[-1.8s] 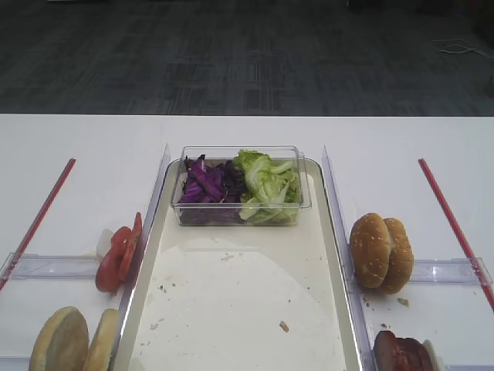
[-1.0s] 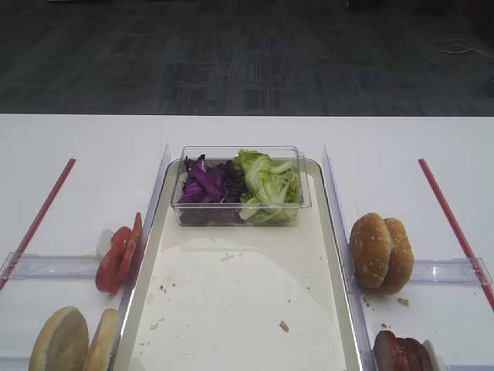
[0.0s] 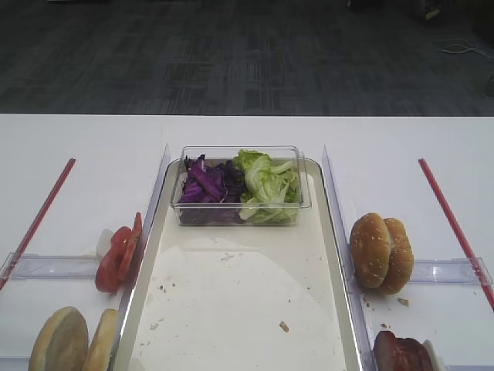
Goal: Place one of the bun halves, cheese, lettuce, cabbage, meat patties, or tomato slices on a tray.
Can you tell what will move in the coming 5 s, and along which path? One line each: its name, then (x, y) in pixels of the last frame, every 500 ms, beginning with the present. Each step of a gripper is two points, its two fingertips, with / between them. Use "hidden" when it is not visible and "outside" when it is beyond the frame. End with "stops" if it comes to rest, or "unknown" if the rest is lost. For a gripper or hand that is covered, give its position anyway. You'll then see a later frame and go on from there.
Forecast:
pale bottom bun half: (101, 346) hidden hidden hidden (101, 346) (101, 346) (76, 348) (83, 345) (114, 315) (162, 306) (204, 296)
robot's left gripper: outside outside/(11, 312) (4, 368)/outside (73, 348)/(140, 363) (86, 355)/(140, 369) (92, 361)/outside (75, 367)/outside (81, 360)/(87, 362) (120, 298)/(126, 300) (160, 306)/(166, 307) (203, 302)/(208, 301)

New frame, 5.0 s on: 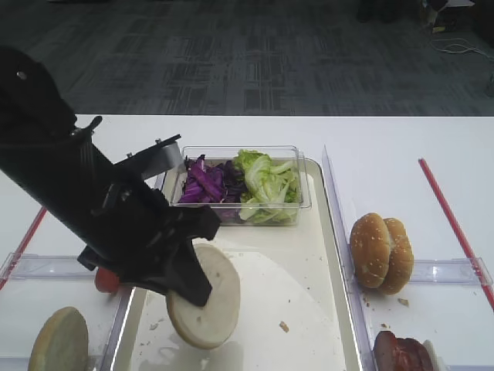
pale bottom bun half: (204, 296) (221, 291) (234, 286) (232, 285) (232, 290) (231, 294) (232, 298) (232, 300) (231, 301) (232, 307) (232, 309)
robot's left gripper: (203, 302)/(208, 301) (231, 305)/(234, 303) (235, 291)/(238, 290) (234, 290)/(237, 288) (233, 293)/(236, 291) (232, 298)/(236, 296) (228, 302)/(240, 293) (221, 308)/(235, 299) (201, 296)/(216, 289) (165, 272)/(183, 268) (108, 252)/(128, 251)

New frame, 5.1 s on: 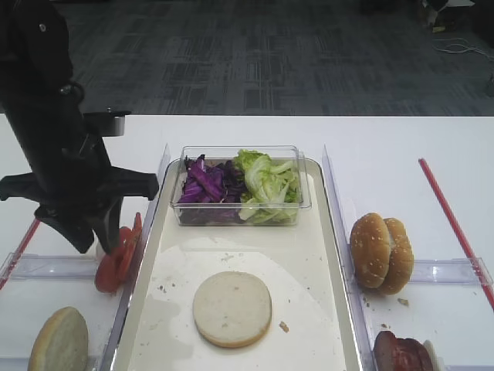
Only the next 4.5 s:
robot's left gripper: (93, 249)/(113, 250) (74, 244)/(94, 247) (19, 217)/(39, 218) outside/(12, 202) outside outside stops

